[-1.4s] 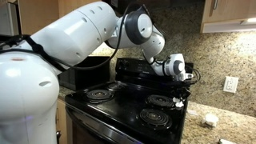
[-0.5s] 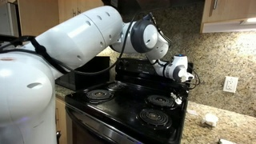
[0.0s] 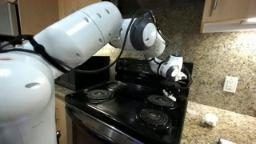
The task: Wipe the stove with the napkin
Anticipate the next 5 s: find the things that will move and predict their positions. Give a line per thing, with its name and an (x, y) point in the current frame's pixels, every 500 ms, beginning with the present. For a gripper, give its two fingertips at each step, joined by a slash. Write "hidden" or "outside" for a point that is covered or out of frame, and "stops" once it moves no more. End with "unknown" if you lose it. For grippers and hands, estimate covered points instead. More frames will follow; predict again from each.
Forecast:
white napkin: (169, 96) (158, 94) (146, 93) (136, 92) (134, 95) (137, 99) (133, 100) (126, 101) (124, 102) (126, 103) (132, 103)
gripper: (170, 97)/(170, 97) (159, 94)/(158, 94) (147, 92)/(146, 91) (136, 92)/(135, 92) (135, 95)/(134, 95) (139, 101)/(138, 101) (133, 102)/(132, 102) (123, 104)/(123, 103) (123, 104)/(122, 103) (127, 105)/(127, 105) (133, 104)/(133, 104)

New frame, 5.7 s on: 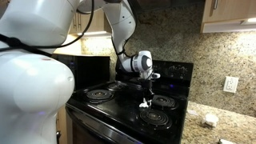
white napkin: (145, 104) (141, 105) (135, 108) (128, 112) (110, 107) (98, 103) (89, 99) (83, 95) (84, 92) (92, 89) (100, 88)
gripper: (149, 105)/(148, 105) (144, 106)/(143, 106) (137, 112)/(136, 112) (130, 115)/(130, 115) (109, 110)/(109, 109) (93, 104)/(92, 103) (85, 100)/(85, 100) (82, 97)/(81, 96) (84, 93)/(83, 92) (90, 91)/(90, 90) (99, 89)/(99, 89)

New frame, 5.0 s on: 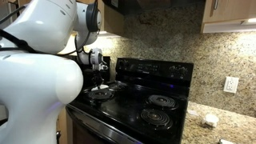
white napkin: (100, 88) (107, 88) (114, 91) (118, 95) (119, 99) (121, 107) (123, 112) (130, 118) (141, 125) (159, 130) (168, 126)
gripper: (99, 89)/(99, 89) (110, 89)/(109, 88) (117, 92)/(117, 92) (124, 96)/(123, 96) (123, 101)/(123, 101) (122, 110)/(122, 110) (125, 117)/(125, 116) (131, 120)/(131, 119) (148, 130)/(147, 129) (169, 137)/(168, 136) (175, 132)/(174, 131)

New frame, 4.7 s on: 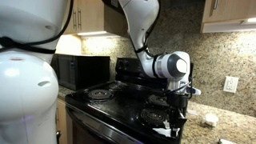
white napkin: (166, 131) (169, 124) (170, 116) (165, 110) (155, 105) (142, 102) (132, 98) (128, 94) (131, 95) (137, 97) (139, 98)
gripper: (173, 137)/(173, 136) (176, 128)/(175, 128) (176, 119)/(175, 119) (166, 112)/(165, 112) (153, 107)/(152, 107) (139, 104)/(138, 104) (130, 101)/(129, 100) (125, 95)/(124, 95) (132, 94)/(131, 94) (146, 99)/(145, 99) (140, 99)/(140, 99)

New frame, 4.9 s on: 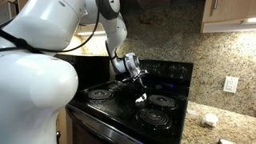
white napkin: (141, 98) (131, 96) (122, 94) (130, 96) (140, 97) (133, 93) (127, 92) (135, 93) (139, 92) (130, 90) (127, 90)
gripper: (144, 99)/(144, 99) (128, 97)/(127, 97) (121, 95)/(120, 95) (132, 96)/(132, 96) (145, 97)/(144, 97) (133, 93)/(133, 93) (125, 92)/(125, 92) (139, 93)/(138, 93) (145, 93)/(144, 93) (129, 90)/(129, 90) (126, 90)/(126, 89)

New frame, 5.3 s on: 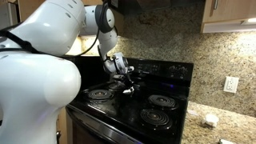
white napkin: (129, 90) (140, 93) (142, 93) (133, 90) (131, 91) (137, 95) (142, 101) (147, 107) (164, 110) (173, 111) (175, 103)
gripper: (132, 90)/(131, 90) (144, 93)/(143, 93) (144, 94)/(144, 93) (134, 91)/(134, 90) (133, 91)/(133, 91) (141, 96)/(140, 95) (140, 103)/(139, 103) (152, 109)/(152, 108) (170, 113)/(169, 113) (180, 113)/(179, 112) (180, 103)/(179, 103)

